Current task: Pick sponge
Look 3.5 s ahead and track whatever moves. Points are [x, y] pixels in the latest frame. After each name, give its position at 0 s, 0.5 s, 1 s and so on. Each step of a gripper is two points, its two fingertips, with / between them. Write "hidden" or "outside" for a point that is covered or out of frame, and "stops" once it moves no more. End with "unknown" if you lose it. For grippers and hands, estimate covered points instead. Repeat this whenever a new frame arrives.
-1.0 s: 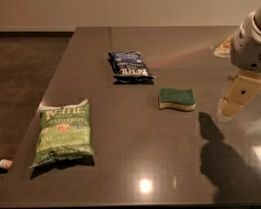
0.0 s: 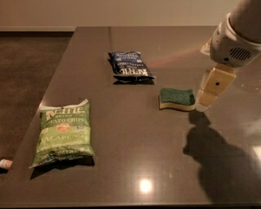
green and yellow sponge: [177, 99] [177, 99] [177, 99] [177, 99] [177, 99] [177, 88] [177, 77] [177, 70]
robot gripper: [201, 109]/[202, 51] [189, 111]/[193, 60] [187, 116]/[190, 69] [183, 117]/[187, 80] [179, 113]/[181, 90] [179, 101]/[180, 79] [178, 90]/[180, 69] [177, 82]/[179, 62]

